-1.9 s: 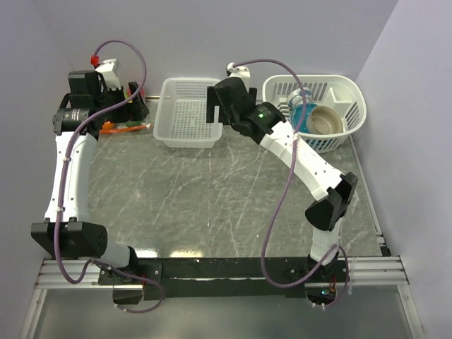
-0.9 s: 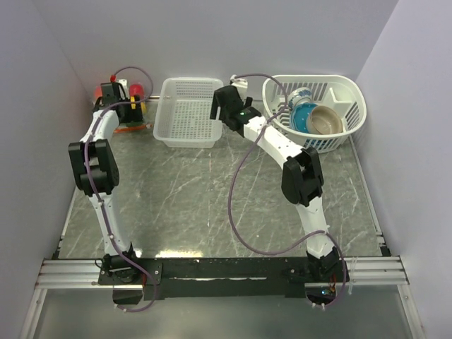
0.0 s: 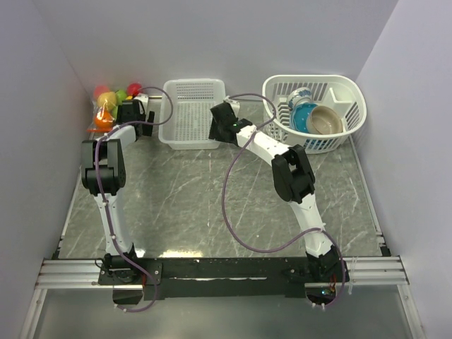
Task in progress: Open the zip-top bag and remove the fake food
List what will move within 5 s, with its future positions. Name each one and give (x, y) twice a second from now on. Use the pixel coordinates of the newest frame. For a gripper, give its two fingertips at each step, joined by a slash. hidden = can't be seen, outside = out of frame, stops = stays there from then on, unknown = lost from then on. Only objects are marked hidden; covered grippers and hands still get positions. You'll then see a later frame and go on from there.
white perforated rectangular basket: (191, 114) (191, 122) (218, 144) (231, 160) stops
clear zip-top bag with orange zipper: (118, 109) (117, 109) (117, 109) (119, 109) (119, 109) (119, 109) (119, 109) (119, 109) (121, 112) (137, 140) (146, 170)
dark green fake avocado: hidden hidden hidden hidden hidden (132, 119) (134, 118) (136, 118) (137, 121) (138, 145) (140, 166)
bumpy light green fake fruit: (118, 112) (118, 112) (119, 112) (119, 113) (120, 113) (122, 114) (122, 114) (122, 114) (124, 118) (140, 147) (150, 175)
fake orange: (104, 120) (104, 120) (104, 120) (104, 120) (104, 120) (104, 120) (104, 120) (104, 120) (105, 123) (116, 153) (123, 184)
yellow fake lemon: (131, 102) (131, 101) (131, 100) (132, 102) (133, 102) (133, 103) (134, 103) (135, 103) (137, 107) (150, 134) (157, 160)
dark red fake fruit: (134, 90) (134, 90) (133, 90) (135, 91) (136, 91) (136, 91) (136, 91) (136, 91) (139, 95) (162, 128) (175, 157)
smooth green fake apple: (120, 96) (120, 96) (119, 96) (120, 97) (120, 97) (120, 97) (120, 97) (121, 97) (124, 101) (149, 140) (164, 174)
robot's left gripper: (125, 126)/(146, 129) (124, 120)/(140, 124) (133, 120)/(133, 120) (142, 139)/(142, 139) (125, 120)/(141, 126) (139, 117)/(153, 125) (144, 122)/(156, 131) (148, 125)/(152, 128) (148, 127)/(148, 127) (131, 120)/(131, 120) (128, 149)/(128, 149)
robot's right gripper: (213, 137)/(224, 138) (220, 142)/(224, 142) (251, 170)/(254, 171) (257, 186)/(276, 190) (255, 176)/(279, 181) (251, 172)/(276, 176) (252, 167)/(277, 171) (254, 167)/(278, 171) (255, 166)/(279, 170) (244, 166)/(269, 166) (199, 183)/(214, 160)

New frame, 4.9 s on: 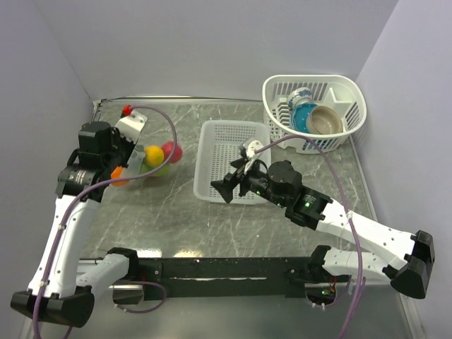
clear zip-top bag with orange zipper: (143, 162) (155, 190) (160, 195) (159, 194) (160, 196) (161, 196) (161, 196) (161, 196) (162, 196) stops
dark green fake avocado: (138, 161) (147, 179) (149, 183) (147, 184) (148, 185) (149, 185) (150, 186) (150, 186) (150, 187) (153, 187) (155, 185)
bumpy light green fake fruit: (147, 168) (160, 195) (161, 202) (160, 201) (162, 202) (163, 202) (164, 203) (164, 203) (165, 204) (167, 204) (169, 202)
fake orange: (119, 176) (133, 206) (134, 208) (133, 206) (135, 208) (137, 208) (137, 209) (138, 209) (138, 210) (140, 210) (142, 209)
yellow fake lemon: (153, 155) (169, 174) (174, 180) (172, 183) (172, 184) (173, 185) (174, 185) (174, 185) (174, 185) (176, 185) (179, 184)
dark red fake fruit: (172, 152) (186, 173) (193, 184) (193, 184) (193, 183) (194, 182) (194, 182) (194, 182) (194, 182) (196, 182) (198, 181)
smooth green fake apple: (160, 167) (176, 194) (179, 201) (178, 199) (180, 199) (181, 199) (182, 199) (182, 200) (182, 201) (184, 200) (187, 199)
pink-orange fake peach: hidden (172, 216) hidden (169, 207) (170, 207) (171, 207) (172, 207) (172, 207) (172, 208) (174, 207) (177, 207)
robot's left gripper: (127, 145)/(127, 145) (142, 153)/(142, 153) (149, 166)/(149, 166) (151, 170)/(151, 170) (143, 162)/(152, 174) (145, 165)/(151, 174) (149, 168)/(150, 169) (150, 164)/(153, 168) (151, 163)/(156, 171) (155, 170)/(155, 171) (151, 173)/(152, 174)
robot's right gripper: (211, 181)/(230, 163) (169, 190)/(178, 160) (154, 187)/(159, 157) (148, 179)/(149, 172) (151, 174)/(151, 174) (152, 175)/(152, 175) (153, 175)/(153, 175) (154, 176)/(154, 176) (154, 176)/(154, 176) (155, 176)/(155, 176) (158, 172)/(158, 172)

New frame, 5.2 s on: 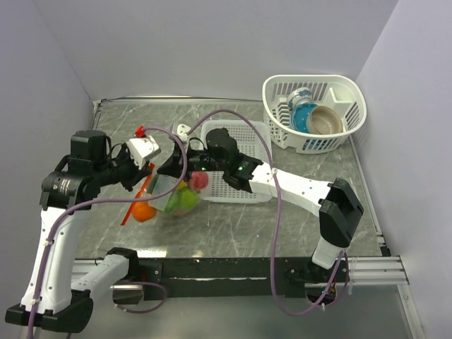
clear zip-top bag with orange zipper: (166, 194) (172, 163) (176, 152) (161, 130) (154, 152) (164, 185) (162, 200) (163, 200) (163, 200) (159, 201) (154, 200)
dark green fake avocado: (155, 184) (163, 151) (168, 138) (153, 117) (155, 142) (174, 182) (181, 215) (181, 215) (181, 215) (179, 216) hidden
bumpy light green fake fruit: (170, 201) (173, 173) (176, 160) (162, 142) (159, 163) (167, 188) (169, 199) (169, 199) (169, 199) (168, 198) (163, 197)
fake orange: (143, 209) (151, 183) (153, 168) (134, 138) (138, 159) (154, 198) (160, 220) (160, 220) (161, 220) (161, 221) (157, 220)
yellow fake lemon: (180, 183) (187, 154) (189, 142) (178, 126) hidden (169, 173) (172, 180) (174, 180) (173, 180) (171, 179) (166, 179)
dark red fake fruit: (198, 180) (204, 155) (205, 147) (193, 134) (175, 154) (167, 164) (164, 167) (165, 167) (164, 167) (160, 168) (153, 169)
smooth green fake apple: (188, 198) (192, 173) (193, 164) (177, 147) (162, 168) (157, 180) (155, 185) (155, 185) (155, 185) (152, 186) (146, 186)
brownish yellow fake pear: hidden (162, 169) (166, 161) (151, 140) (142, 153) (147, 179) (148, 201) (148, 201) (148, 201) (147, 202) (143, 203)
pink-orange fake peach: (179, 207) (181, 187) (179, 178) (161, 155) (142, 171) hidden (134, 192) (134, 192) (134, 193) (131, 195) (126, 197)
robot's left gripper: (150, 170)/(151, 171) (143, 174)/(144, 175) (132, 175)/(134, 176) (111, 140)/(114, 141) (120, 149)/(123, 150) (134, 185)/(142, 191) (123, 170)/(138, 178) (126, 167)/(139, 172) (135, 177)/(135, 177) (132, 182)/(132, 182) (126, 182)/(126, 182)
robot's right gripper: (158, 170)/(158, 170) (168, 134)/(168, 134) (179, 112)/(179, 112) (165, 99)/(165, 99) (161, 138)/(171, 131) (184, 146)/(198, 135) (207, 201)/(216, 192) (197, 221)/(203, 214) (178, 222)/(191, 208) (174, 221)/(190, 206) (169, 216)/(183, 203)

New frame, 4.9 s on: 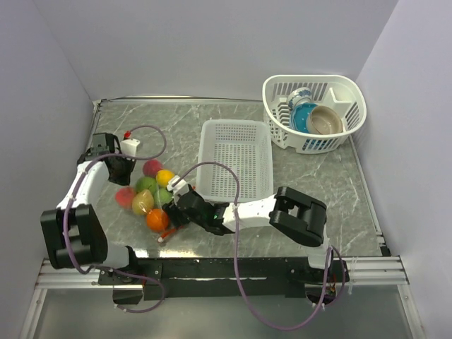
clear zip-top bag with orange zipper: (154, 200) (154, 200) (154, 200) (153, 200) (139, 202) (138, 201) (140, 199) stops
bumpy light green fake fruit: (163, 197) (163, 197) (163, 197) (163, 199) (152, 200) (151, 199) (152, 198) (157, 198) (156, 198) hidden hidden
fake orange: (157, 220) (157, 220) (157, 221) (157, 222) (148, 222) (146, 222) (143, 221) (144, 220) (145, 220) (148, 218) (149, 222)
yellow fake lemon: (166, 179) (167, 179) (167, 179) (165, 180) (145, 181) (143, 181) (147, 179) (156, 179) (156, 179) (156, 179) (158, 182)
dark red fake fruit: (153, 169) (153, 169) (153, 169) (150, 170) (126, 175) (124, 174) (129, 170) (140, 167) stops
smooth green fake apple: (146, 186) (147, 186) (148, 186) (146, 187) (126, 192) (124, 191) (128, 187) (136, 184) (137, 184) (139, 186) (140, 188)
brownish yellow fake pear: (143, 203) (143, 203) (143, 203) (147, 206) (133, 210) (132, 209) (131, 205) (135, 203) (136, 204) (137, 205) (138, 208)
pink-orange fake peach: (126, 197) (126, 197) (126, 197) (126, 200) (111, 208) (108, 207) (110, 201) (117, 194) (117, 195) (119, 197) (119, 199)
robot's left gripper: (130, 183)/(130, 183) (108, 190)/(108, 190) (115, 186)/(133, 189) (132, 187)/(132, 187) (113, 194)/(113, 194) (110, 195)/(110, 195) (115, 188)/(115, 188) (125, 182)/(125, 182) (125, 184)/(125, 184) (128, 186)/(128, 186) (129, 187)/(129, 187)
robot's right gripper: (169, 216)/(183, 203) (171, 218)/(183, 206) (170, 223)/(182, 210) (170, 223)/(182, 210) (178, 218)/(191, 205) (219, 160)/(235, 155) (194, 175)/(216, 162) (173, 226)/(183, 213) (158, 212)/(171, 198) (148, 203)/(165, 187) (148, 207)/(165, 192)

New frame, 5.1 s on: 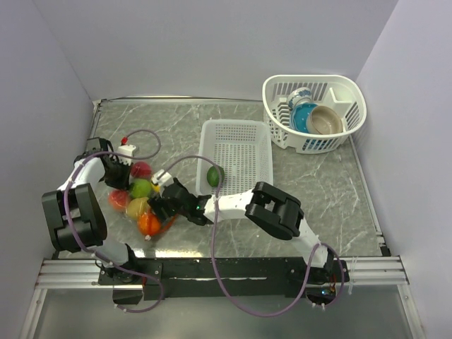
clear zip-top bag with orange zipper: (143, 198) (143, 201) (143, 195) (148, 192) (147, 199) (144, 198) (143, 197) (144, 196) (145, 197) (147, 196) (153, 192)
bumpy light green fake fruit: hidden hidden (214, 180) (248, 168) (232, 163) (227, 159) stops
fake orange: (149, 223) (153, 225) (156, 214) (164, 207) (169, 205) (164, 202) (160, 202) (160, 203) (173, 198) (202, 175) hidden
yellow fake lemon: (158, 183) (160, 185) (158, 181) (163, 180) (159, 183) (158, 182) (158, 181) (159, 181) (160, 183) (162, 184) (172, 185)
dark red fake fruit: (141, 171) (139, 173) (136, 169) (143, 166) (133, 176) (132, 177) (132, 177) (133, 177) hidden (135, 172) (154, 167)
smooth green fake apple: (140, 189) (140, 191) (138, 185) (143, 183) (139, 189) (139, 188) (139, 188) (140, 190) (142, 191) (143, 190) (152, 186)
pink-orange fake peach: (119, 200) (119, 203) (117, 195) (121, 188) (121, 204) (119, 202) (120, 202) (121, 203) (121, 202) (121, 199) (129, 186)
robot's left gripper: (129, 188)/(129, 188) (128, 192)/(128, 192) (122, 190)/(122, 190) (126, 168)/(126, 168) (126, 192)/(126, 192) (125, 191)/(125, 191) (127, 191)/(127, 191) (129, 191)/(129, 191) (129, 193)/(129, 193) (127, 190)/(127, 190) (134, 161)/(134, 161)
robot's right gripper: (155, 211)/(170, 197) (170, 216)/(184, 203) (203, 176)/(222, 170) (213, 173)/(237, 166) (186, 213)/(203, 198) (163, 223)/(178, 205) (159, 216)/(174, 198) (155, 210)/(167, 196) (171, 217)/(183, 203) (189, 192)/(204, 180) (220, 174)/(243, 170)

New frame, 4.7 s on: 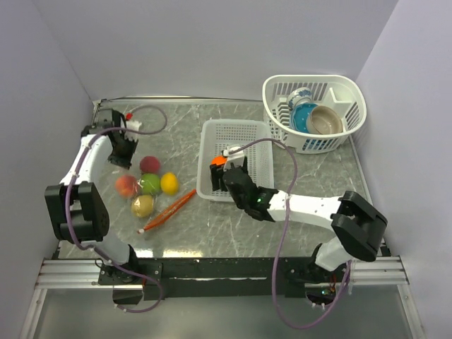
white perforated rectangular basket: (235, 161) (235, 161) (235, 161) (236, 162) (236, 162) (236, 162) (236, 162) (241, 166) (246, 168) stops
clear zip-top bag with orange zipper: (151, 191) (154, 192) (150, 193) (147, 193) (144, 197) (143, 199) (144, 200) (146, 194) (147, 190) (146, 191) (147, 195)
dark green fake avocado: hidden (218, 179) (218, 178) (217, 177) (216, 177) (216, 177) (216, 177) hidden (237, 198) stops
bumpy light green fake fruit: hidden (228, 161) (229, 160) (229, 160) (230, 160) (230, 160) (230, 160) (232, 166) (242, 160) (250, 150) (251, 147)
fake orange: (220, 164) hidden (250, 167) (251, 167) (252, 167) (252, 167) (252, 167) (255, 168) (258, 170) stops
yellow fake lemon: (169, 183) (173, 186) (168, 182) (165, 182) (163, 184) (161, 185) (165, 187) (189, 179) hidden hidden (243, 161)
dark red fake fruit: (150, 165) (155, 169) (145, 173) (144, 174) (144, 178) (142, 181) (142, 182) (140, 178) (138, 176) (139, 176) (142, 179)
smooth green fake apple: (149, 184) (153, 188) (149, 190) (147, 190) (145, 194) (143, 197) (144, 197) (145, 191) (145, 188) (146, 188) (148, 192)
brownish yellow fake pear: (143, 206) (146, 209) (147, 207) (145, 207) (145, 213) (145, 215) (146, 216) (148, 209) (149, 204) (149, 205) (149, 210)
pink-orange fake peach: (126, 186) (131, 187) (128, 199) (126, 201) (124, 206) (124, 210) (125, 211) (125, 206) (125, 203) (126, 204) (128, 207)
robot's left gripper: (130, 168)/(130, 168) (135, 174)/(135, 174) (130, 190)/(130, 190) (128, 189)/(128, 189) (126, 193)/(126, 193) (129, 198)/(129, 198) (130, 199)/(130, 199) (125, 194)/(125, 194) (125, 192)/(125, 192) (126, 193)/(126, 193) (130, 194)/(130, 194)
robot's right gripper: (213, 173)/(232, 168) (222, 171)/(246, 168) (191, 200)/(209, 189) (168, 207)/(182, 196) (158, 201)/(175, 188) (155, 197)/(172, 185) (160, 201)/(173, 192) (183, 198)/(197, 189) (214, 174)/(236, 169) (190, 189)/(211, 178) (167, 205)/(178, 195)

